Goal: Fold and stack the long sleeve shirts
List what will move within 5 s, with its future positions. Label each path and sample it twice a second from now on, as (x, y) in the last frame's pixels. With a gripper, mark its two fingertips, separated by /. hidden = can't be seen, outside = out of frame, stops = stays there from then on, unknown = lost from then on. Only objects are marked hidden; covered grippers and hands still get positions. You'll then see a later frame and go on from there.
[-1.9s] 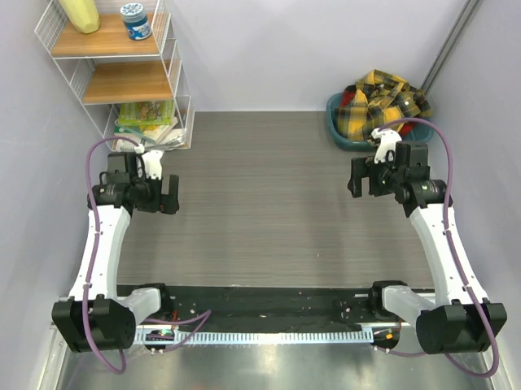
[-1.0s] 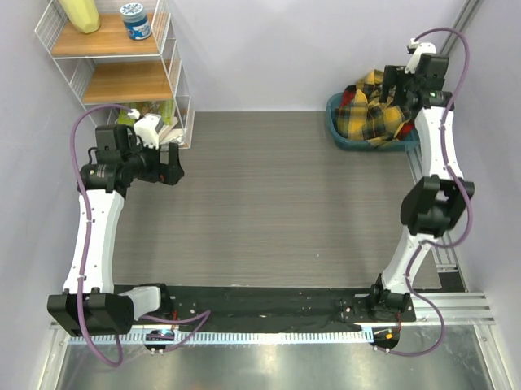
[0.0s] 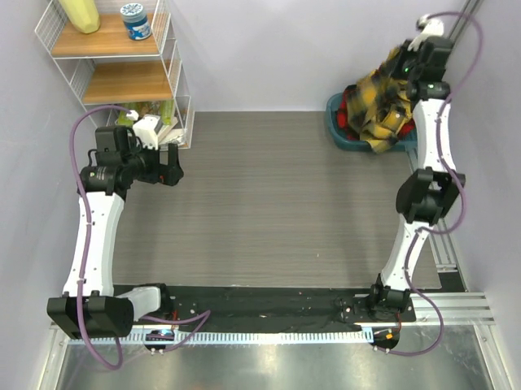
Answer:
yellow plaid shirt: (382, 99) (403, 103) (380, 147) (364, 172) (352, 183) (340, 193) (301, 154) (271, 182) (290, 208) (292, 210) (292, 203)
robot's left gripper: (154, 167)/(183, 172) (150, 163)/(180, 166) (150, 162)/(180, 162) (153, 167)/(182, 168) (158, 171)/(186, 174) (158, 173)/(186, 176) (156, 173)/(185, 175) (158, 169)/(186, 173) (171, 181)/(195, 189) (166, 189)/(189, 192) (164, 192)/(188, 196)
robot's right gripper: (390, 62)/(390, 62) outside outside (402, 167)/(410, 165) (372, 188)/(394, 176) (358, 205)/(359, 204) (328, 106)/(328, 106) (331, 138)/(337, 136) (304, 197)/(320, 179) (252, 255)/(254, 234) (251, 229)/(251, 229)

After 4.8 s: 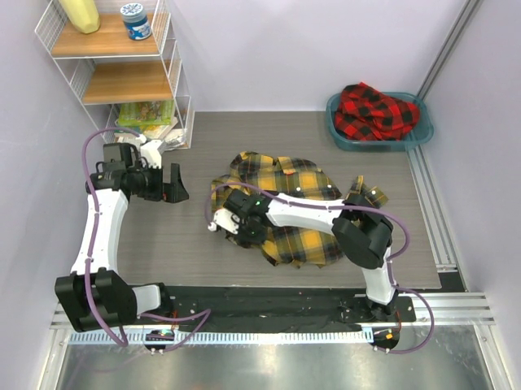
yellow plaid shirt: (292, 210) (291, 187) (307, 193) (286, 201) (264, 205) (264, 205) (259, 204) (249, 203) stops
robot's left gripper: (164, 192)/(188, 195) (181, 188)/(203, 198) (261, 214)/(271, 238) (201, 203)/(202, 206) (267, 216)/(263, 245) (333, 266)/(322, 291) (318, 264)/(318, 264) (246, 143)/(257, 146) (218, 206)/(233, 221) (222, 222)/(237, 238) (218, 219)/(218, 219)
robot's right gripper: (257, 242)/(257, 242) (300, 112)/(300, 112) (360, 128)/(360, 128) (352, 141)/(352, 141) (338, 176)/(338, 176) (336, 172)/(336, 172) (337, 175)/(337, 175) (335, 191)/(335, 191) (332, 181)/(332, 181) (333, 175)/(333, 175) (337, 170)/(337, 170)

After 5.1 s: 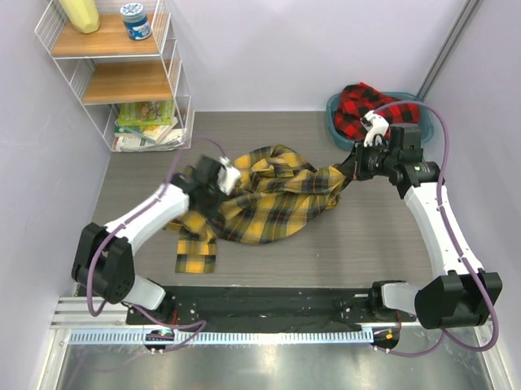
yellow plaid shirt: (251, 203) (268, 167) (303, 169) (307, 188) (295, 204) (270, 217) (261, 221) (261, 221) (258, 216) (269, 219) (273, 118)
robot's left gripper: (213, 213)/(213, 213) (155, 81)/(156, 81) (148, 120)/(167, 133) (242, 170)/(251, 188) (253, 195)/(254, 196) (205, 209)/(207, 227) (218, 193)/(215, 219) (229, 188)/(226, 206) (196, 165)/(196, 165) (173, 197)/(173, 197) (182, 50)/(182, 50)
robot's right gripper: (339, 169)/(339, 169) (340, 83)/(340, 83) (365, 95)/(365, 95) (370, 180)/(370, 180) (385, 191)/(385, 191) (355, 190)/(355, 190) (353, 186)/(353, 186) (352, 187)/(352, 187) (363, 174)/(363, 174) (377, 173)/(377, 173) (381, 41)/(381, 41)

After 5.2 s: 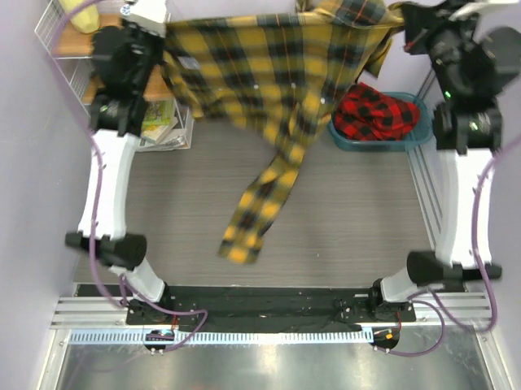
yellow plaid shirt: (274, 81) (275, 141) (273, 186) (272, 186) (271, 186) (269, 187) stops
robot's left gripper: (154, 24)/(154, 24) (175, 155)/(175, 156) (171, 238)/(179, 264) (186, 218)/(192, 229) (176, 240)/(177, 243) (201, 185)/(211, 203) (223, 198)/(225, 201) (241, 206)/(241, 206) (238, 204)/(238, 205) (292, 234)/(292, 234) (247, 215)/(247, 216)
robot's right gripper: (410, 4)/(410, 4) (383, 149)/(383, 149) (365, 237)/(386, 210) (354, 219)/(363, 213) (360, 237)/(362, 235) (357, 219)/(362, 215) (339, 220)/(343, 219) (340, 220)/(344, 218) (342, 222)/(346, 220) (341, 223)/(345, 221) (336, 231)/(339, 228)

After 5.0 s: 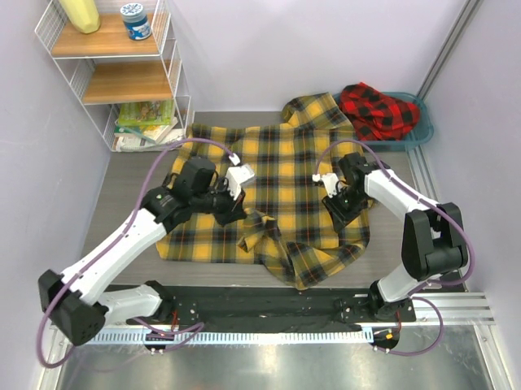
yellow plaid shirt: (269, 191) (269, 191) (269, 193) (270, 196) (271, 202) (269, 224) (269, 225) (264, 229) stops
robot's left gripper: (247, 215)/(247, 216) (197, 211)/(202, 217) (177, 249)/(179, 252) (195, 182)/(203, 192) (183, 212)/(190, 222) (168, 251)/(175, 262) (184, 205)/(194, 215) (163, 231)/(172, 241) (158, 165)/(175, 180) (175, 161)/(185, 170) (171, 184)/(177, 190)
robot's right gripper: (336, 231)/(339, 228) (343, 227)/(346, 224) (357, 258)/(359, 253) (348, 215)/(353, 210) (350, 235)/(356, 228) (354, 258)/(359, 249) (341, 220)/(349, 213) (334, 231)/(341, 223) (334, 226)/(342, 217) (340, 172)/(351, 169) (341, 195)/(349, 192)

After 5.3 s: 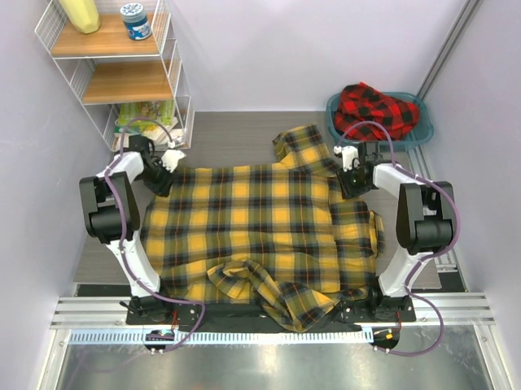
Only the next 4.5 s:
robot's left gripper: (163, 191)/(168, 196) (168, 164)/(178, 178) (171, 165)/(182, 179) (169, 164)/(180, 178) (168, 164)/(179, 178) (165, 162)/(175, 175) (172, 158)/(181, 171) (181, 170)/(182, 172) (178, 162)/(178, 162) (173, 174)/(173, 174)
robot's right gripper: (344, 197)/(351, 194) (333, 173)/(345, 168) (321, 152)/(332, 150) (318, 148)/(331, 148) (312, 146)/(327, 147) (319, 153)/(319, 153) (321, 138)/(321, 138) (320, 136)/(320, 136) (322, 127)/(322, 127) (330, 134)/(330, 134)

